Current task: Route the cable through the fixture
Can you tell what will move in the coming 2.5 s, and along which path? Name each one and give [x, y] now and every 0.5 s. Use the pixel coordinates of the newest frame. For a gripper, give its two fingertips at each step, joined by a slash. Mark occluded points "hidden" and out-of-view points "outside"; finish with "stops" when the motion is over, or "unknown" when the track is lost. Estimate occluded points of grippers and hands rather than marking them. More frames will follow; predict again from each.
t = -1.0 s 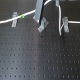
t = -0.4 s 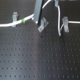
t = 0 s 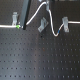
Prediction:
white cable: [44, 3] [43, 5] [42, 7] [40, 9] [40, 12] [40, 15]
robot gripper: [48, 11]/[49, 10] [46, 12]/[48, 11] [45, 14]/[46, 13] [44, 15]/[45, 14] [41, 15]/[42, 14] [39, 15]/[40, 14]

